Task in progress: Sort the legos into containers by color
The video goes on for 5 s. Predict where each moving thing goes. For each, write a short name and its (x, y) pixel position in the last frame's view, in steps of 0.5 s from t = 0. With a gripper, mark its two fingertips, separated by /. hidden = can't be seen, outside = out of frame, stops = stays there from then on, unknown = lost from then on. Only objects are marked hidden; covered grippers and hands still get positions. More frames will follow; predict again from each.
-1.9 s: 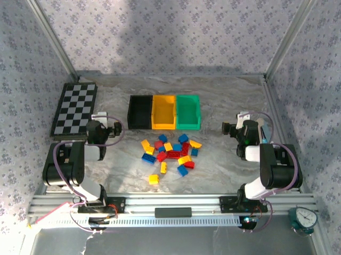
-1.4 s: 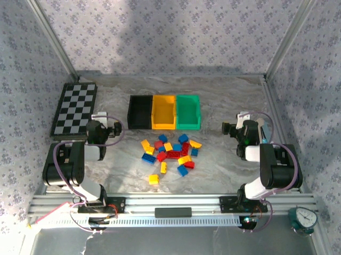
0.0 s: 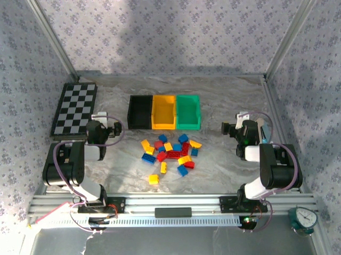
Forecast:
yellow lego brick: (145, 145) (145, 145) (145, 145) (145, 145) (145, 145) (144, 146) hidden (142, 115) hidden (136, 114) (136, 114)
robot's left gripper: (99, 123)/(117, 122) (99, 120)/(117, 120) (101, 121)/(116, 113) (133, 147)/(149, 142) (140, 148)/(153, 145) (140, 145)/(149, 144) (137, 138)/(142, 138) (133, 110)/(143, 109) (136, 128)/(148, 129) (144, 149)/(155, 152) (148, 149)/(153, 151)
robot's right gripper: (226, 122)/(244, 122) (228, 117)/(247, 117) (229, 117)/(246, 120) (209, 125)/(224, 126) (206, 130)/(222, 129) (204, 131)/(220, 130) (203, 131)/(220, 129) (205, 129)/(222, 128) stops

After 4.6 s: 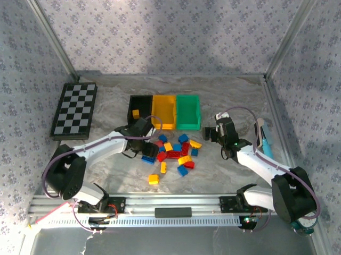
robot's left gripper: (144, 150)/(155, 153) (147, 147)/(152, 148) (135, 117)/(141, 117) (135, 116)/(145, 117) (147, 136)/(156, 139) (155, 152)/(163, 157) (159, 156)/(166, 161) (158, 151)/(166, 157) (159, 148)/(168, 154) (159, 153)/(165, 156) (160, 149)/(165, 152)

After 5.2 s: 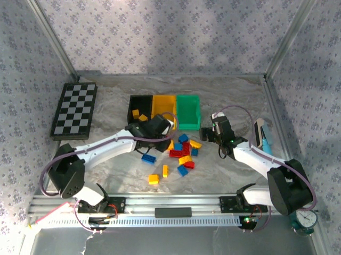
curved yellow lego brick: (195, 144) (195, 144) (195, 144) (195, 144) (195, 144) (195, 144) (195, 144) hidden hidden (159, 118) (140, 105)
robot's left gripper: (161, 141)/(166, 143) (161, 109)/(166, 110) (160, 107)/(166, 108) (154, 111)/(162, 113) (142, 127)/(150, 128) (135, 133)/(143, 134) (120, 133)/(128, 132) stops
robot's right gripper: (203, 130)/(220, 129) (203, 130)/(220, 128) (202, 130)/(219, 128) (201, 130)/(218, 128) (199, 131)/(216, 129) (193, 140)/(207, 137) (192, 146)/(204, 144) (192, 146)/(200, 145) (191, 143)/(194, 142) (164, 124)/(166, 123) (137, 108)/(141, 107)

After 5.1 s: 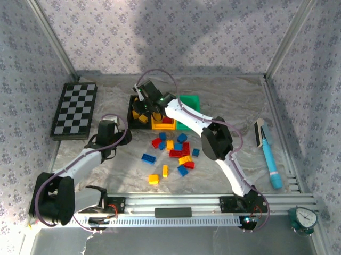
curved yellow lego brick: (137, 103) hidden (144, 116) stops
long blue lego brick: (149, 158) (149, 158) (149, 158) (149, 158) hidden hidden (157, 135) hidden hidden (192, 108) (192, 108)
robot's left gripper: (119, 135)/(128, 133) (119, 136)/(129, 133) (119, 136)/(129, 133) (119, 136)/(129, 133) (119, 135)/(128, 133) (119, 135)/(128, 133) (119, 136)/(128, 133) (119, 136)/(128, 133) (122, 136)/(131, 134) (131, 130)/(136, 129) (137, 128)/(139, 127)
robot's right gripper: (136, 107)/(140, 105) (140, 116)/(146, 113) (144, 144)/(151, 139) (143, 158)/(152, 150) (145, 163)/(153, 155) (148, 160)/(152, 156) (170, 122)/(176, 120) (182, 116)/(192, 115) (186, 129)/(196, 127) (198, 138)/(208, 135) (203, 135)/(213, 133)

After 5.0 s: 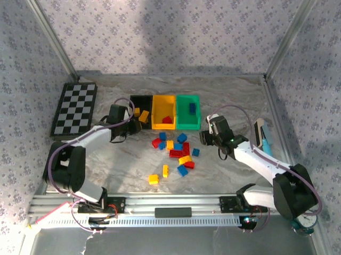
square yellow lego brick: (170, 145) (170, 145) (170, 145) (170, 145) (170, 145) (170, 145) (171, 145) (172, 145) (172, 145) (175, 145) (177, 146)
small blue lego brick: (161, 146) (161, 146) (161, 146) (161, 146) (161, 146) (161, 146) (163, 145) (165, 143) (163, 144) (165, 147) (168, 149)
light blue lego brick: (178, 147) (178, 147) (178, 147) (178, 147) (178, 147) (178, 147) (179, 147) (180, 147) (180, 147) (182, 147) (185, 147)
long red lego brick: (186, 149) (186, 149) (186, 149) (186, 149) (186, 149) (186, 149) (186, 149) (187, 148) (187, 148) (190, 148) (193, 148)
robot's left gripper: (137, 128)/(139, 127) (139, 123)/(141, 122) (142, 116)/(145, 115) (143, 115)/(145, 113) (151, 133)/(158, 133) (148, 142)/(159, 145) (150, 140)/(162, 142) (154, 140)/(165, 140) (150, 141)/(162, 142) (153, 144)/(166, 146) (153, 142)/(167, 146)

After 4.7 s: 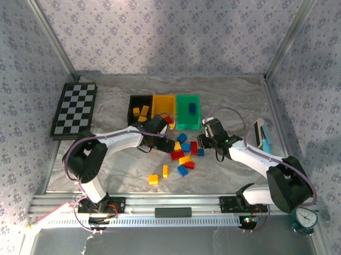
square red lego brick: hidden (159, 143) (159, 143) (157, 139) (155, 136) hidden hidden hidden (166, 114) stops
robot's left gripper: (156, 144)/(170, 148) (149, 142)/(164, 144) (152, 140)/(165, 141) (155, 140)/(159, 140) (158, 116)/(163, 117) (158, 104)/(168, 106) (152, 121)/(162, 123) (144, 133)/(154, 135) (143, 134)/(153, 136) (140, 134)/(151, 136) (140, 134)/(150, 135)
robot's right gripper: (201, 139)/(211, 136) (200, 139)/(210, 136) (199, 139)/(209, 136) (198, 139)/(208, 136) (198, 139)/(208, 136) (197, 140)/(207, 136) (195, 141)/(204, 137) (199, 147)/(209, 146) (197, 155)/(207, 154) (197, 154)/(204, 153) (196, 146)/(201, 145)

